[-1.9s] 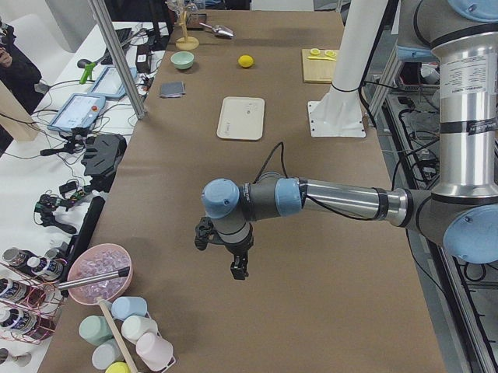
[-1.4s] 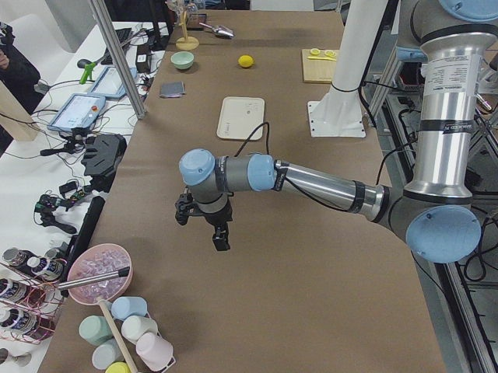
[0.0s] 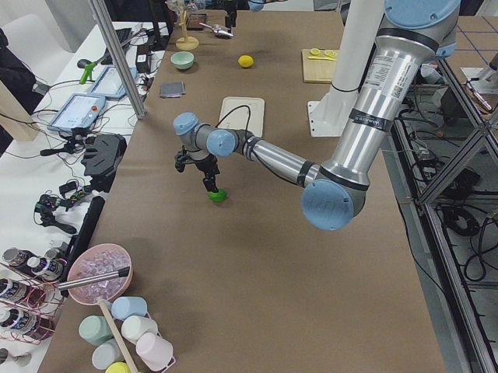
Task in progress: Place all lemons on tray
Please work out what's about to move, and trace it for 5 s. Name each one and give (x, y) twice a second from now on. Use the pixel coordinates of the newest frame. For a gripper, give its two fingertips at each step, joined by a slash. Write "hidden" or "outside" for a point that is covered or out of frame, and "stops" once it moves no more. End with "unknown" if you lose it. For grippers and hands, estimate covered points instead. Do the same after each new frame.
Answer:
green lime: (217, 195) (217, 195) (217, 195) (217, 193) (215, 189) (210, 183) (211, 172) (212, 159) (215, 148) (219, 138) (223, 129)
robot's left gripper: (216, 193)/(218, 175) (217, 200)/(218, 183) (217, 204)/(218, 187) (218, 201)/(219, 190) (218, 194)/(218, 185) (211, 189)/(211, 179) (206, 179)/(207, 169) (210, 167)/(211, 157) (217, 152)/(217, 142) (225, 138)/(223, 129) (225, 130)/(222, 123)
robot's right gripper: (230, 34)/(234, 28) (232, 46)/(235, 39) (237, 54)/(239, 47) (241, 57)/(242, 50) (245, 61)/(246, 54) (247, 63)/(247, 55) (246, 62)/(246, 55) stops

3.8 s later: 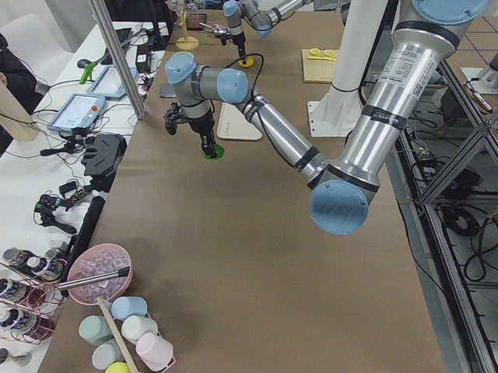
yellow lemon: (246, 61) (245, 59) (243, 57) (242, 54) (233, 62) (224, 69) (221, 77) (231, 90) (238, 99) stops
green lime: (213, 152) (217, 142) (221, 132) (226, 123) (232, 122) (239, 120) (244, 120) stops
robot's left gripper: (214, 158)/(214, 147) (223, 141)/(221, 132) (225, 133)/(223, 126) (228, 127)/(225, 120) (238, 123)/(234, 117) (245, 121)/(242, 115) (247, 121)/(240, 111) (234, 137)/(229, 124) (224, 155)/(221, 138) (229, 178)/(229, 160) (231, 220)/(234, 199)
robot's right gripper: (245, 64)/(244, 56) (245, 65)/(245, 58) (245, 65)/(245, 59) (242, 59)/(241, 54) (235, 60)/(233, 55) (227, 69)/(224, 64) (218, 82)/(215, 78) (231, 97)/(229, 92) (239, 102)/(237, 98) (235, 98)/(232, 92) (224, 82)/(223, 78)

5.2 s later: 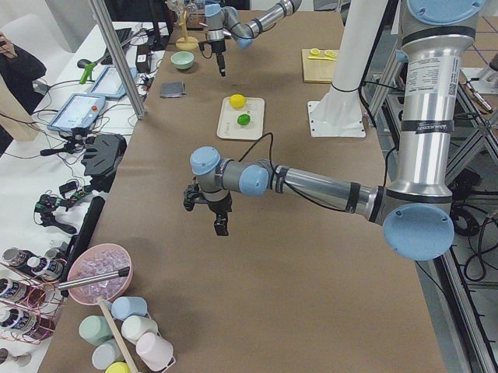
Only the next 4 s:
robot's left gripper: (226, 235)/(230, 213) (232, 277)/(235, 251) (244, 297)/(244, 268) (247, 286)/(247, 257) (247, 284)/(247, 255) (244, 289)/(244, 259) stops
robot's right gripper: (224, 77)/(222, 74) (235, 63)/(231, 61) (244, 49)/(242, 48) (244, 38)/(244, 35) (241, 27)/(242, 21) (242, 17)/(245, 10) stops

